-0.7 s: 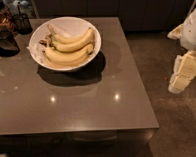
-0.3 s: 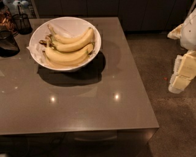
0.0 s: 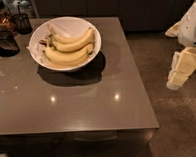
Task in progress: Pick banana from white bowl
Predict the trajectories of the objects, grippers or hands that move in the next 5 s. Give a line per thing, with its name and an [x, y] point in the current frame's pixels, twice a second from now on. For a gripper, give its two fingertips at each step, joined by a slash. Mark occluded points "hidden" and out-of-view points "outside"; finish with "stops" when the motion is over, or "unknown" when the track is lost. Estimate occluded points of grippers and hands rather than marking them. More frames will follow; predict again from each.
robot gripper: [172, 88]/[166, 34] [162, 83]/[156, 33] [150, 73]/[146, 28] [135, 59]/[130, 17] [126, 52]/[122, 12] [118, 48]/[113, 8] [106, 45]/[100, 10] [96, 42]/[90, 15] [91, 42]/[84, 19] [87, 42]/[80, 22] [83, 43]/[78, 25]

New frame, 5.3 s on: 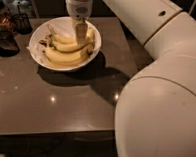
yellow banana: [75, 44] [75, 44] [75, 44] [75, 44] [75, 44] [75, 45] [76, 45] [78, 43] [83, 37] [83, 35] [81, 35]
robot gripper: [81, 43]/[76, 27] [80, 45]/[75, 30] [78, 47]/[73, 32] [79, 50]/[74, 35] [79, 52]/[75, 37] [80, 53]/[76, 39] [79, 52]/[77, 42] [81, 50]/[79, 40] [85, 46]/[84, 35] [85, 44]/[84, 33] [85, 46]/[84, 33]

